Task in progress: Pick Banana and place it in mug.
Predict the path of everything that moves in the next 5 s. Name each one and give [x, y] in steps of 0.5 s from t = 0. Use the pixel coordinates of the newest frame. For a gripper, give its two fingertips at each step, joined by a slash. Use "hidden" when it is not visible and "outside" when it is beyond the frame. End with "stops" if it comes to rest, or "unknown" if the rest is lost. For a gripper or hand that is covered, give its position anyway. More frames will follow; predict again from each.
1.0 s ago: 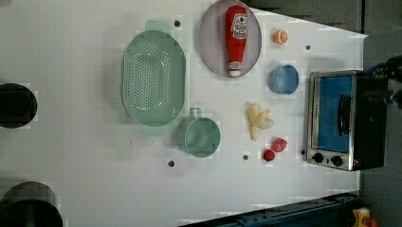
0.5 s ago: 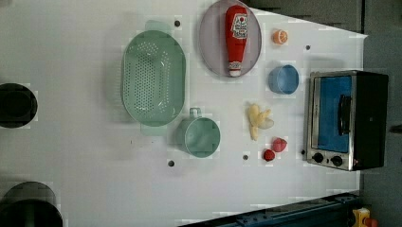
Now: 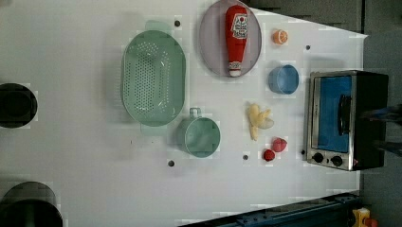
peeled toy banana: [259, 120] [259, 120] [259, 120] [258, 120] [255, 124] [256, 123] [275, 122] [277, 130] [279, 138] [258, 153] [218, 144]
black robot gripper: [361, 115]/[374, 144] [279, 131]/[297, 148] [274, 118]/[294, 129] [256, 117]/[275, 125] [250, 122]/[265, 127] [252, 121]/[260, 124] [271, 120]/[278, 123] [272, 128]/[280, 131] [274, 135]/[282, 139] [253, 150]/[260, 154] [214, 142]/[222, 145]

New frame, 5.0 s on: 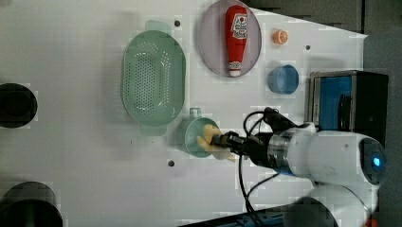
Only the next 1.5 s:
peeled toy banana: [215, 143] [207, 146] [203, 142] [202, 140]
black robot gripper: [212, 140]/[219, 144] [205, 141]/[223, 152] [221, 128]/[245, 144] [289, 114]/[311, 137]

